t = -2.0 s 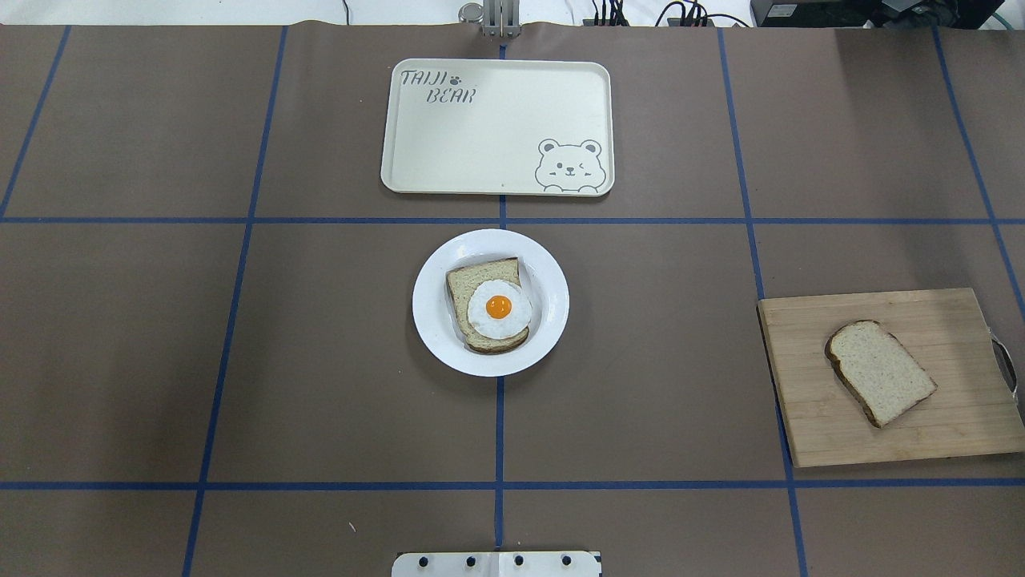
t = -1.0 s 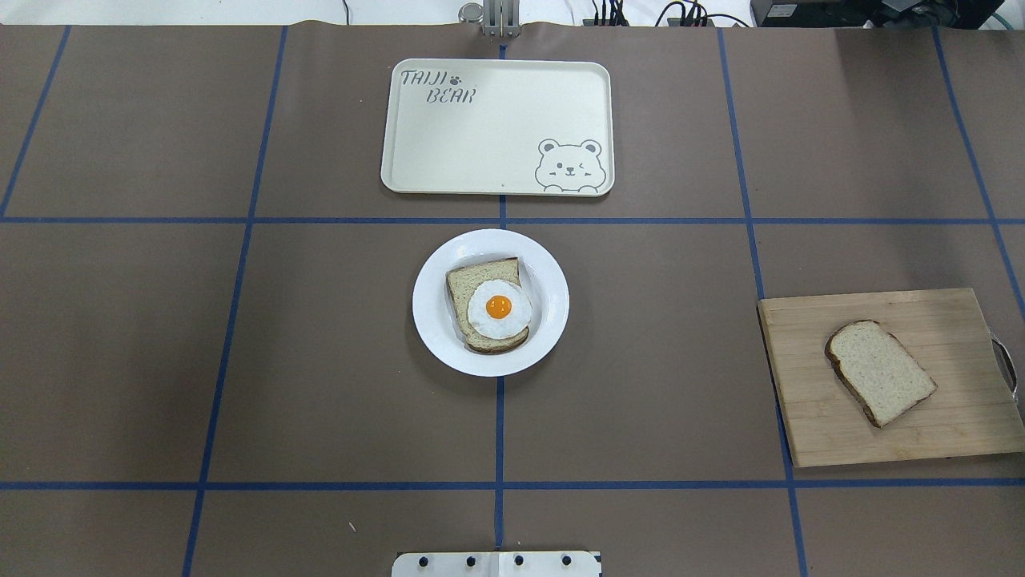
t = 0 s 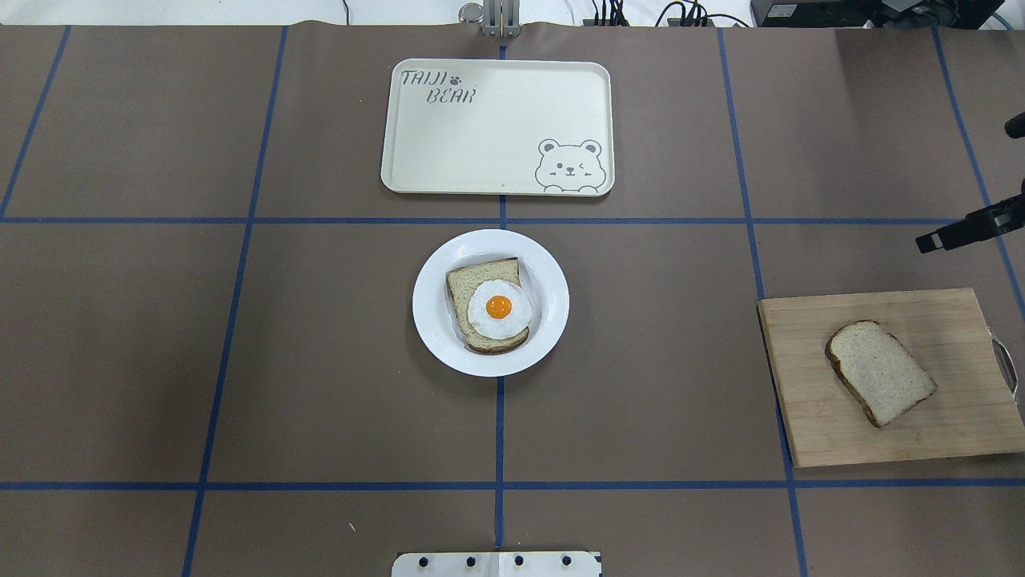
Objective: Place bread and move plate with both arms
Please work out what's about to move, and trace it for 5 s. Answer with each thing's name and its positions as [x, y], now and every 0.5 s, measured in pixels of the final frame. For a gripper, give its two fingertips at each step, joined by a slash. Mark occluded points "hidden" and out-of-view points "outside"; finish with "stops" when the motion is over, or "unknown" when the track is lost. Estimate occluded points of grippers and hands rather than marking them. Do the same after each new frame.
robot's right gripper: [921, 246]/[964, 229] [919, 326]/[951, 305] [922, 359]/[943, 342] [893, 356]/[911, 342] [895, 354]/[906, 345] [897, 355]/[909, 345] [898, 355]/[910, 346] [897, 356]/[908, 347] [897, 360]/[908, 351] [899, 362]/[907, 356] [909, 365]/[910, 365]

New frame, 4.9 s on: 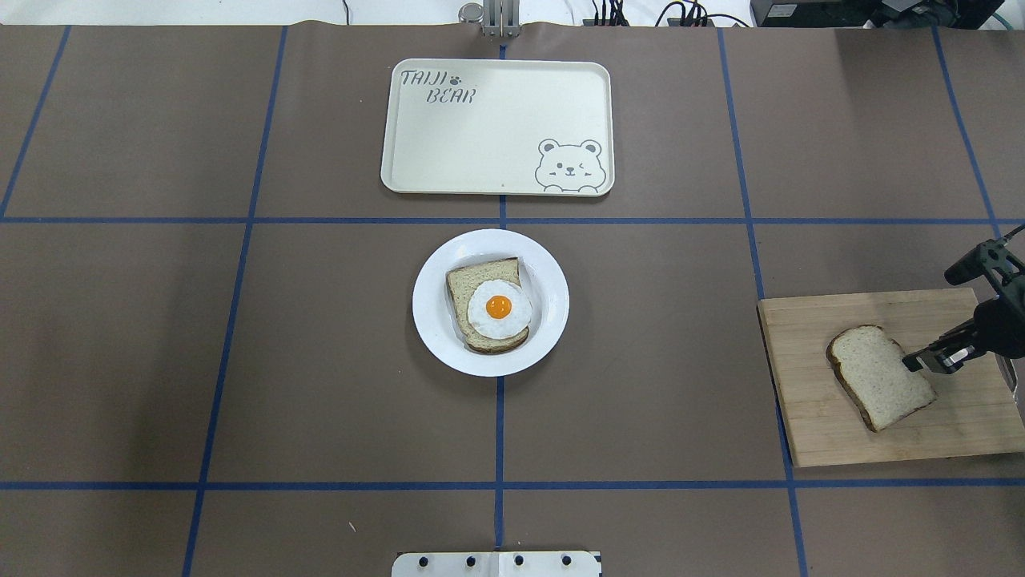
plain bread slice: [879, 377] [879, 384] [896, 373] [899, 344] [822, 259] [654, 206] [528, 254] [495, 281] [489, 300] [486, 316] [492, 306]
robot's right gripper: [908, 364]/[908, 363] [910, 369]/[911, 368] [932, 361]/[933, 361] [951, 341]/[951, 341] [873, 248]/[873, 248] [693, 189]/[694, 190] [541, 256]/[542, 257] [526, 273]/[528, 273] [513, 298]/[514, 297] [517, 312]/[518, 312] [526, 297]/[527, 297]

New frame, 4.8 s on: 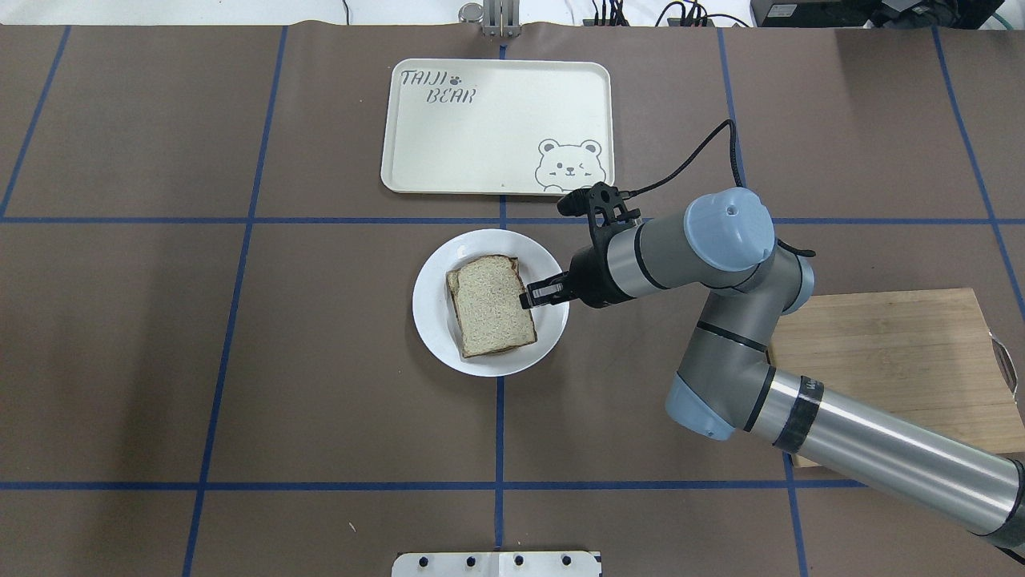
robot's left gripper: outside outside outside outside/[5, 115] [156, 161]/[193, 142] [337, 253]/[373, 231] [391, 307]/[423, 288] [414, 325]/[435, 313] [423, 326]/[443, 315] [426, 325]/[444, 315] [434, 320]/[450, 311]
robot's right gripper: [523, 302]/[525, 301] [522, 294]/[535, 291] [567, 220]/[619, 218] [732, 141]/[791, 128] [942, 132]/[1001, 113] outside outside outside outside outside outside

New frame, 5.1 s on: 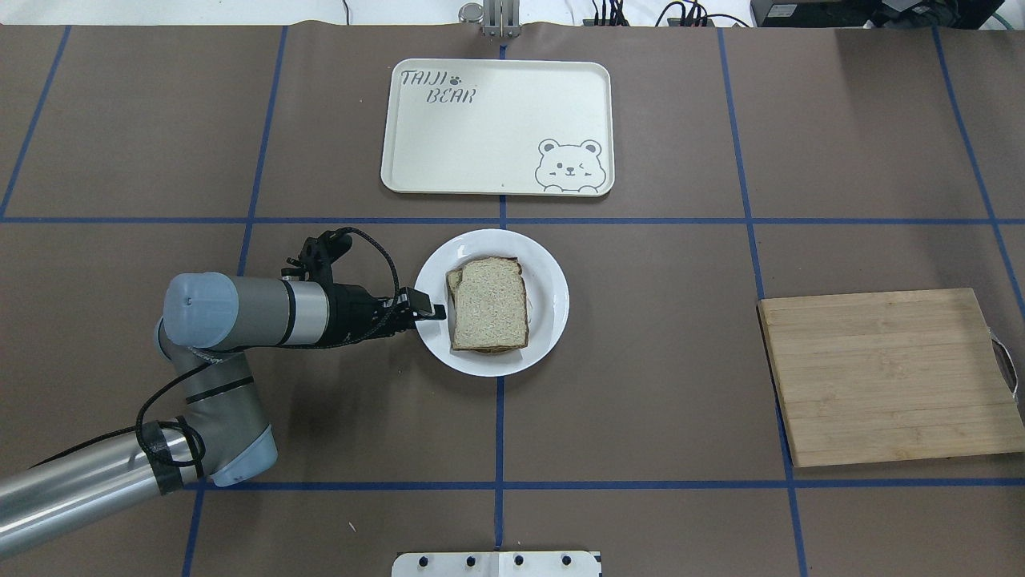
plain bread slice: [490, 305] [497, 305] [502, 305] [509, 301] [504, 229] [503, 152] [496, 106] [489, 108] [492, 116] stops
round white plate: [490, 303] [499, 303] [501, 303] [506, 300] [501, 227] [497, 149] [488, 105] [481, 108] stops
bread slice with dark crust: [489, 305] [496, 305] [498, 305] [503, 303] [498, 232] [495, 155] [488, 109] [483, 111] [485, 119] stops
robot's left gripper: [435, 319]/[451, 311] [445, 316]/[448, 315] [448, 317]/[449, 316] [452, 315]/[454, 314] [454, 278]/[455, 276] [457, 182]/[458, 179] [462, 137]/[463, 135] [466, 149]/[467, 146] [462, 178]/[479, 147] [413, 200]/[449, 165] [301, 157]/[355, 153]

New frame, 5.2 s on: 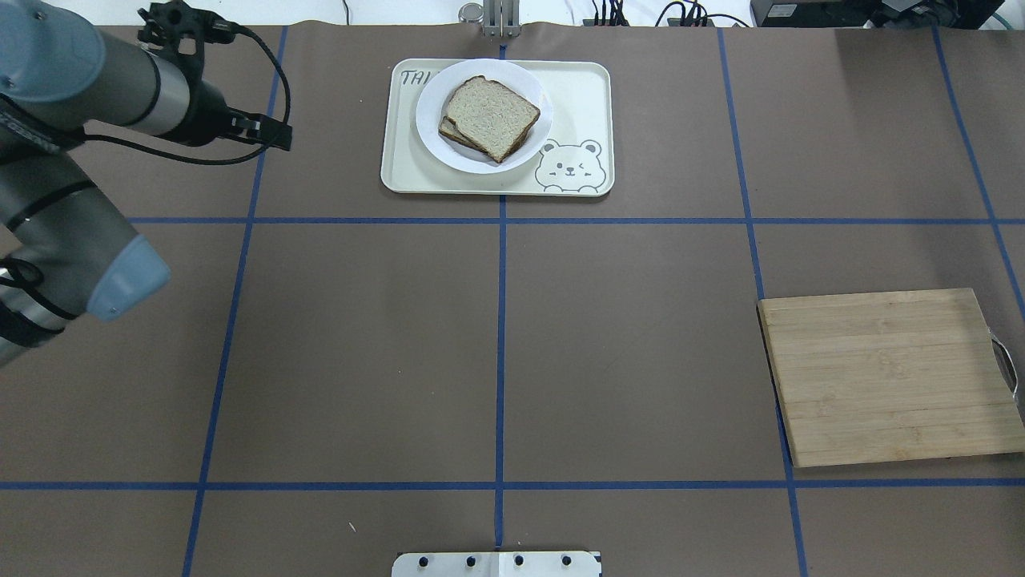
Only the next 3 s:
robot's left gripper: [233, 130]/[291, 141] outside/[42, 87] outside outside outside stops

